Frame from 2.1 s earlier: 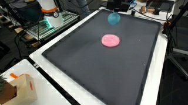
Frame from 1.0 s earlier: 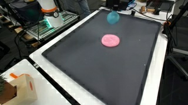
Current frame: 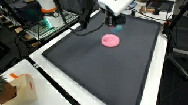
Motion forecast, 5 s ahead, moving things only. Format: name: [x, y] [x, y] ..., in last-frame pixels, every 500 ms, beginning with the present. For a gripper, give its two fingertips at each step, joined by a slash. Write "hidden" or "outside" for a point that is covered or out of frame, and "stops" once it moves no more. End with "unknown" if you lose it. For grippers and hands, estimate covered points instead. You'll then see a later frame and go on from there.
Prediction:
teal round-headed scoop: [116, 28] hidden hidden hidden [113, 40] [113, 40] [113, 40] [114, 40] [114, 41] [114, 41] hidden
gripper: [115, 26]/[115, 18] [112, 32]/[113, 25] [110, 37]/[111, 30] [110, 40]/[111, 33] [110, 42]/[111, 35] [109, 44]/[111, 37] [109, 44]/[110, 38] [109, 44]/[111, 37] [109, 45]/[111, 38] [109, 45]/[111, 38] [110, 44]/[112, 37]

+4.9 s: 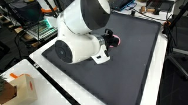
teal round-headed scoop: hidden hidden [120, 30] [118, 23] [115, 19] [113, 18] [112, 18] [110, 22] [108, 26] [105, 30] [102, 32]
gripper: [110, 44]/[112, 37] [113, 40]/[114, 33] [119, 31]/[120, 23] [120, 17]/[120, 10] [118, 10]/[118, 5] [116, 7]/[116, 3] [116, 8]/[117, 4] [120, 11]/[121, 10] [116, 15]/[118, 16] [110, 17]/[113, 20] [108, 21]/[111, 24]

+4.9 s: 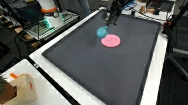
teal round-headed scoop: [103, 32] [102, 34] [101, 36] [102, 38] [106, 39] [109, 35] [110, 27] [110, 20] [111, 18] [112, 17] [112, 16]
gripper: [108, 21]/[111, 23] [107, 23]/[111, 26] [107, 25]/[110, 28] [107, 27]/[111, 30] [111, 29]/[115, 30] [113, 23]/[116, 24] [113, 12]/[117, 11] [112, 7]/[116, 5] [113, 7]/[116, 5] [113, 7]/[117, 4] [114, 8]/[117, 3]

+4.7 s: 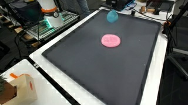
teal round-headed scoop: [112, 16] [112, 15] [112, 14] [111, 16] [112, 17] hidden hidden hidden hidden hidden [116, 23]
gripper: [114, 7]/[117, 3] [115, 9]/[117, 2] [112, 10]/[114, 2] [110, 15]/[112, 7] [111, 19]/[112, 11] [113, 22]/[114, 14] [113, 26]/[114, 19] [114, 28]/[115, 20] [114, 28]/[115, 20] [116, 26]/[117, 18] [116, 21]/[118, 14]

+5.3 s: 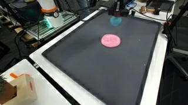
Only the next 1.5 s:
teal round-headed scoop: [116, 21] [115, 19] [115, 17] [114, 15]
gripper: [117, 17]/[118, 10] [117, 12]/[118, 5] [117, 7]/[118, 2] [117, 6]/[118, 1]

